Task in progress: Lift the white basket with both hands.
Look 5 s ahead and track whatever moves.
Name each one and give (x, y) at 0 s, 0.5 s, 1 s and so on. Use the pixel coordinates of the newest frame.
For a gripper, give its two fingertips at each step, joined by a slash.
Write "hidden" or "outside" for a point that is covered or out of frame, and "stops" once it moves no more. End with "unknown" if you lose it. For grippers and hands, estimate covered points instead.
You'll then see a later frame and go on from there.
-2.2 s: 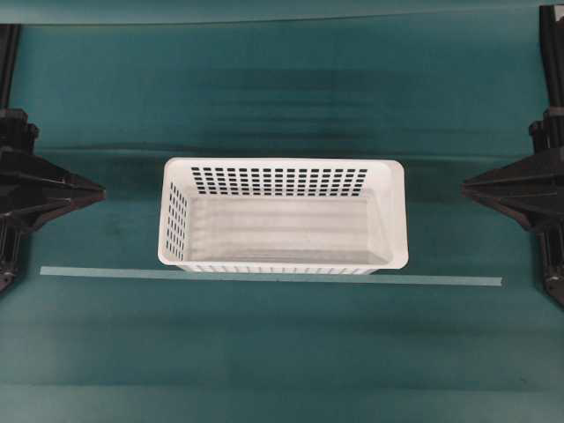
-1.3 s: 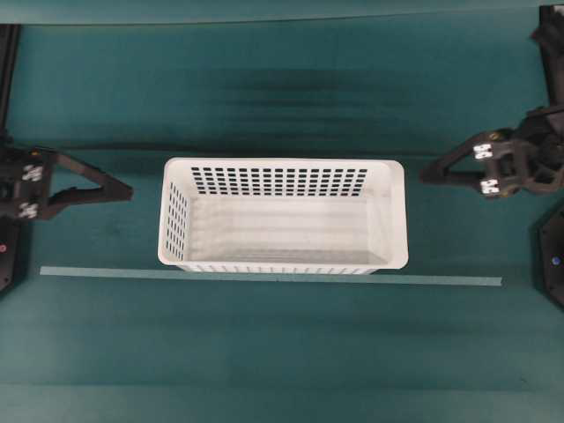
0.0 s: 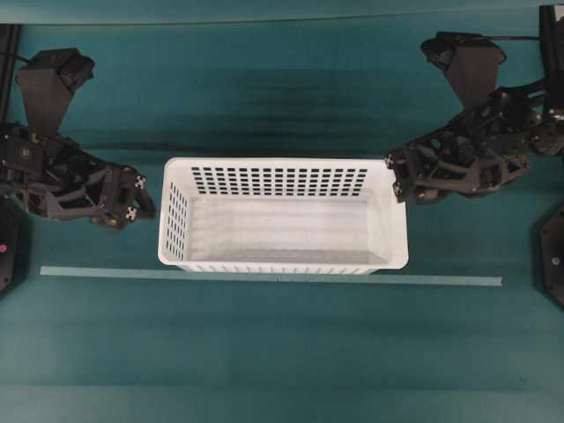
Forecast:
white perforated basket: (283, 215) (283, 215) (283, 215) (283, 215) (284, 216) (285, 217) (285, 213) (285, 195) (292, 168) (298, 138) (299, 113)
robot's left gripper: (134, 209)/(169, 214) (132, 216)/(185, 216) (149, 222)/(203, 222) (160, 226)/(213, 226) (180, 225)/(212, 224) (191, 225)/(196, 224) (193, 225)/(199, 225) (180, 208)/(184, 208) (169, 182)/(174, 182) (163, 149)/(167, 147) (148, 114)/(151, 112)
robot's right gripper: (387, 194)/(417, 189) (360, 198)/(416, 199) (363, 217)/(419, 218) (354, 216)/(408, 218) (360, 215)/(393, 219) (371, 219)/(383, 220) (371, 218)/(384, 220) (379, 200)/(394, 202) (396, 180)/(411, 182) (420, 157)/(437, 160) (429, 126)/(446, 130)

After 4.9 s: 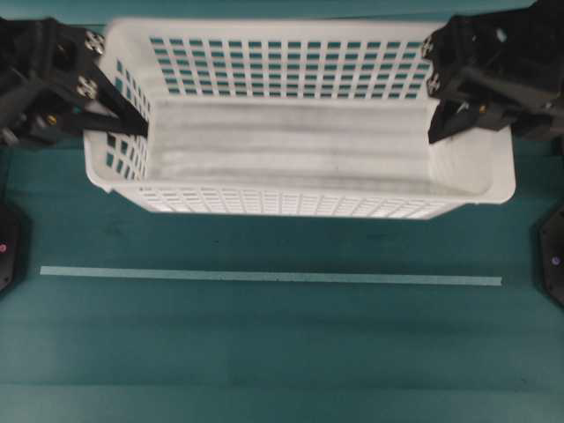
white perforated basket: (300, 115) (298, 103) (298, 103) (294, 133) (290, 162) (285, 177) (284, 191) (284, 202) (283, 211) (282, 219) (282, 219)
robot's left gripper: (153, 123)/(157, 121) (144, 105)/(148, 102) (144, 105)/(148, 102) (152, 131)/(156, 130) (170, 169)/(174, 168) (174, 185)/(178, 185) (184, 202)/(188, 201) (182, 211)/(186, 211) (193, 217)/(195, 216) (192, 221)/(194, 221) (194, 222)/(195, 222)
robot's right gripper: (426, 134)/(444, 137) (430, 121)/(447, 126) (430, 121)/(447, 125) (412, 142)/(428, 146) (398, 179)/(414, 181) (389, 194)/(403, 194) (377, 204)/(391, 203) (368, 211)/(381, 210) (366, 220)/(379, 220) (364, 230)/(376, 230) (362, 230)/(375, 230)

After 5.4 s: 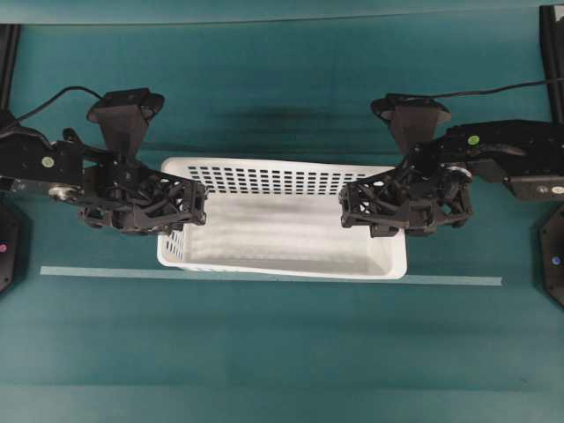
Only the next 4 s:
robot's left gripper: (195, 221)/(196, 221) (199, 221)/(200, 221) (185, 221)/(224, 219) (181, 221)/(230, 218) (172, 223)/(221, 221) (150, 209)/(197, 205) (124, 185)/(153, 185) (103, 153)/(106, 173) (75, 121)/(55, 177)
robot's right gripper: (362, 229)/(375, 229) (356, 229)/(383, 227) (333, 226)/(382, 222) (335, 228)/(384, 223) (349, 216)/(399, 214) (369, 199)/(421, 198) (377, 159)/(417, 159) (411, 144)/(426, 119) (467, 148)/(467, 92)

